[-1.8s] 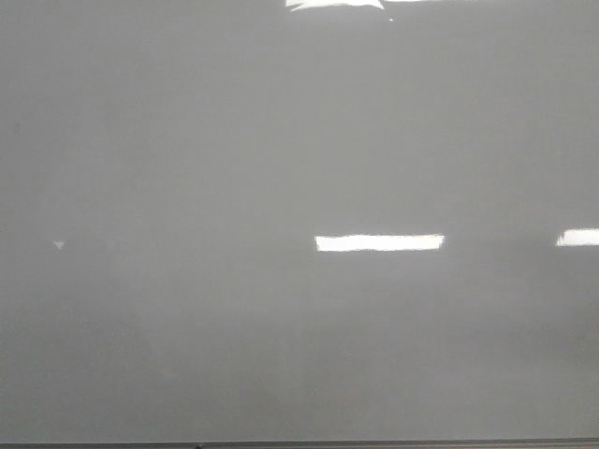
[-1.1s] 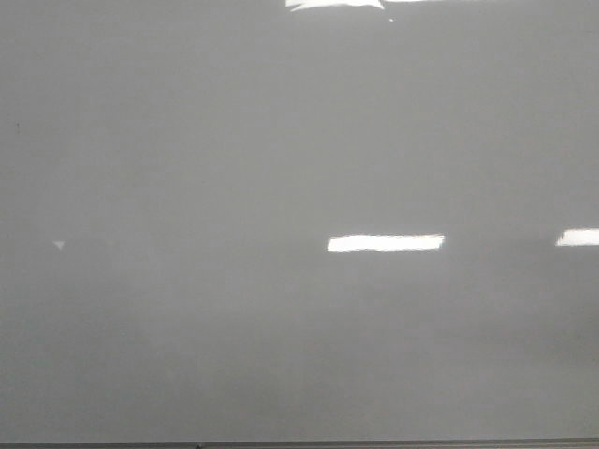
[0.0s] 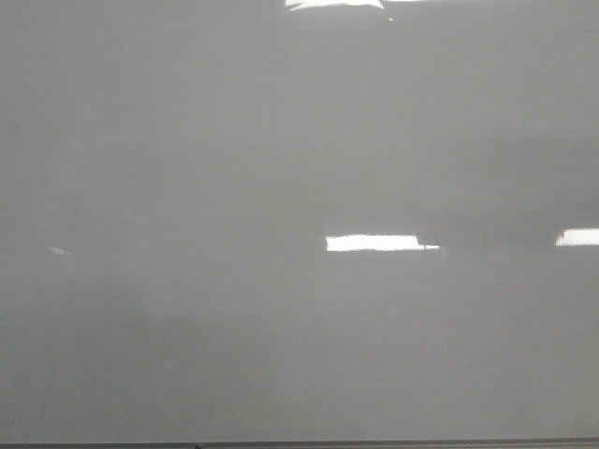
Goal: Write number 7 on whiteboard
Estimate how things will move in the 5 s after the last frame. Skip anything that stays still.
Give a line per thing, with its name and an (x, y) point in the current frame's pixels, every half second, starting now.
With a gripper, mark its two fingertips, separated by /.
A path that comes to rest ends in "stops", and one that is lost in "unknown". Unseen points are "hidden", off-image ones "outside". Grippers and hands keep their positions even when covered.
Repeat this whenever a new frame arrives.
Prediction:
whiteboard marker with red taped attachment: hidden hidden hidden hidden hidden hidden hidden (92, 56) (130, 42) (180, 24) (180, 22)
left gripper: outside outside outside outside outside outside outside (62, 125)/(77, 97) (101, 123)/(121, 87) (152, 120)/(178, 73) (152, 118)/(178, 71)

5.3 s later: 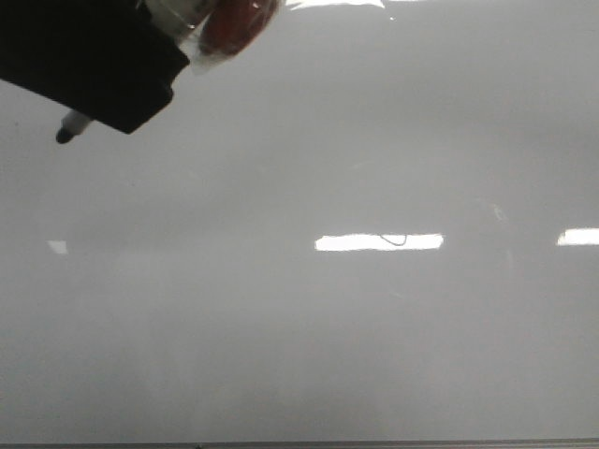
whiteboard marker with red taped attachment: (182, 18) (221, 9) (413, 0) (366, 0) (282, 42) (322, 47) (345, 40) (367, 33) (363, 15) (229, 3) (206, 0)
left gripper: (152, 114)/(178, 68) (193, 114)/(222, 56) (195, 77)/(222, 23) (192, 51)/(199, 39) (192, 51)/(198, 39) (192, 51)/(198, 39) (193, 58)/(206, 32) (194, 65)/(214, 25) (200, 71)/(224, 20) (210, 49)/(223, 10) (205, 42)/(217, 5)
right gripper: outside outside outside outside (300, 39)/(282, 19) (344, 44)/(326, 23) outside outside outside outside outside

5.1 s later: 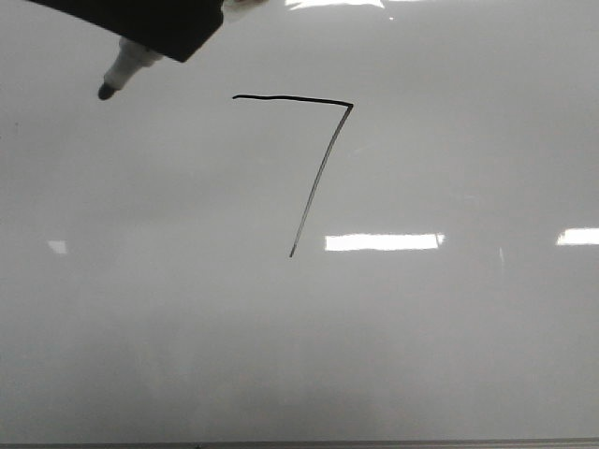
left gripper: (203, 41)/(215, 4) (190, 44)/(204, 6) outside outside outside outside outside outside outside outside outside

